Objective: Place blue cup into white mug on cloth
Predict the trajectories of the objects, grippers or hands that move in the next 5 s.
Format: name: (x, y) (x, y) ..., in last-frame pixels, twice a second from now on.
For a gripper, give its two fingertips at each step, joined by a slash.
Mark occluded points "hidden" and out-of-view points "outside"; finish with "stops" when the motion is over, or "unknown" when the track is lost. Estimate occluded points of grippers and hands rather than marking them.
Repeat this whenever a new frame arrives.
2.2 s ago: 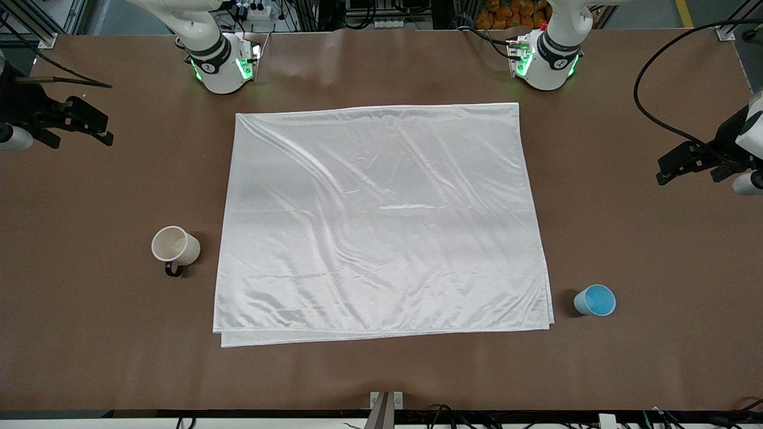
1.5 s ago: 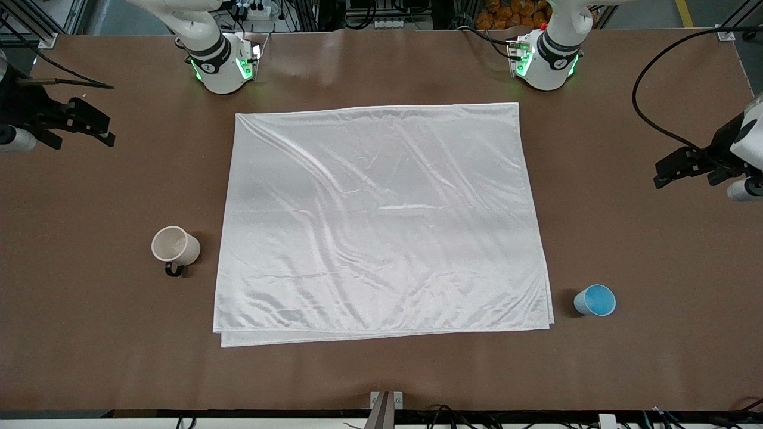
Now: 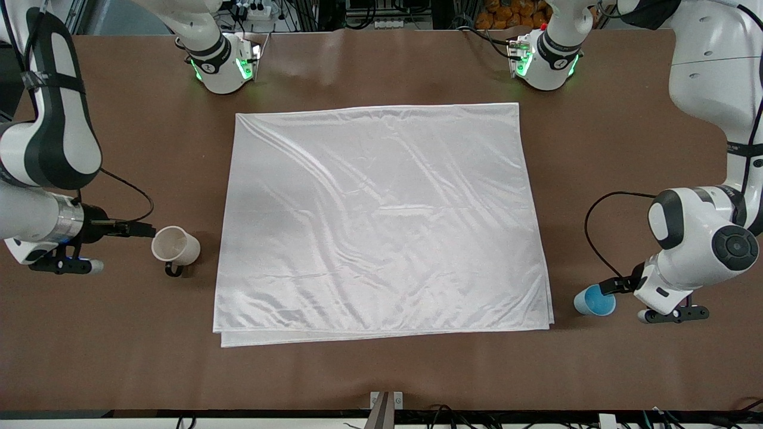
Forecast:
white mug with black handle: (175, 248) (175, 248) (175, 248) (175, 248) (177, 248) (186, 246) (208, 243) (242, 238) (285, 233) (327, 237) (354, 235)
blue cup: (595, 300) (595, 300) (595, 300) (594, 300) (592, 304) (592, 310) (598, 312) (602, 303) (593, 290) (577, 276) (554, 255)
robot's left gripper: (605, 292)/(641, 289) (604, 303)/(635, 300) (601, 303)/(629, 301) (595, 302)/(609, 301) (597, 308)/(599, 308) (596, 315)/(598, 315) (609, 319)/(610, 319) (615, 310)/(617, 310) (601, 296)/(603, 296) (589, 284)/(591, 284) (563, 265)/(565, 265)
robot's right gripper: (119, 231)/(153, 233) (133, 248)/(166, 250) (149, 265)/(179, 266) (156, 269)/(182, 269) (173, 270)/(176, 270) (182, 266)/(186, 266) (209, 265)/(213, 265) (237, 263)/(240, 263) (276, 254)/(279, 255) (318, 257)/(320, 259) (342, 251)/(344, 253)

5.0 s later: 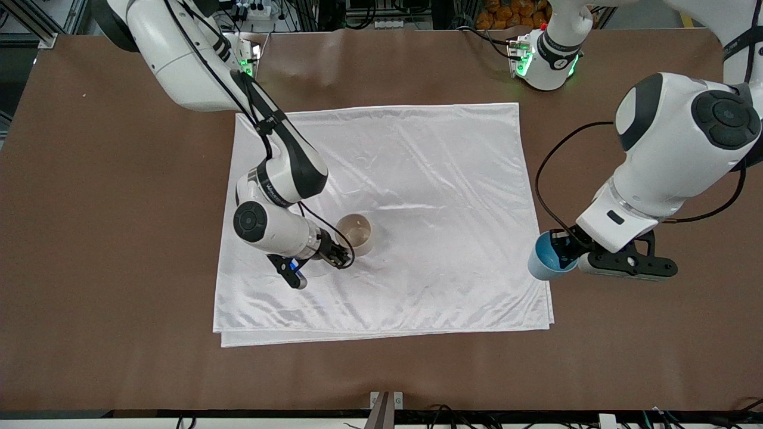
blue cup: (553, 255) (548, 245) (490, 227) (431, 208) (387, 203) (369, 219) (368, 226) stops
robot's left gripper: (563, 264)/(565, 265) (559, 255)/(561, 255) (532, 245)/(534, 246) (451, 217)/(452, 217) (395, 204)/(397, 204) (379, 219)/(380, 219) (378, 226)/(380, 226) (372, 227)/(374, 227) (369, 228)/(375, 229) (354, 228)/(385, 234) (393, 216)/(436, 219)
robot's right gripper: (342, 251)/(344, 253) (350, 249)/(353, 253) (331, 243)/(350, 263) (267, 247)/(295, 262) (222, 253)/(252, 265) (207, 251)/(237, 260) (210, 226)/(239, 235) (207, 194)/(238, 201) (191, 172)/(225, 180) (151, 168)/(188, 174) (126, 150)/(169, 156)

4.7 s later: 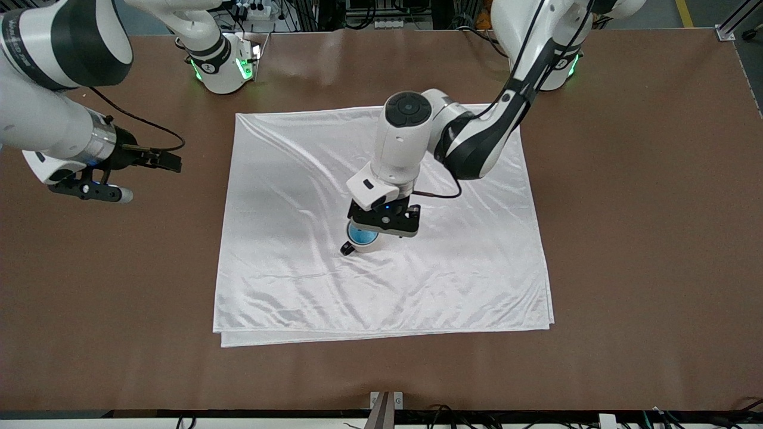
robot's left gripper: (361, 227)/(399, 234) (420, 211)/(465, 212) (485, 190)/(535, 186) (570, 182)/(622, 172) (626, 183)/(677, 172) (658, 184)/(708, 170) (663, 181)/(712, 166) (674, 178)/(722, 162) (701, 181)/(750, 165) (703, 180)/(755, 170) (700, 178)/(754, 170)
robot's right gripper: (139, 161)/(179, 167) (123, 147)/(166, 152) (110, 128)/(155, 133) (107, 125)/(152, 130) (99, 133)/(146, 135) (101, 137)/(150, 134) (101, 136)/(150, 134) (102, 140)/(150, 138) stops

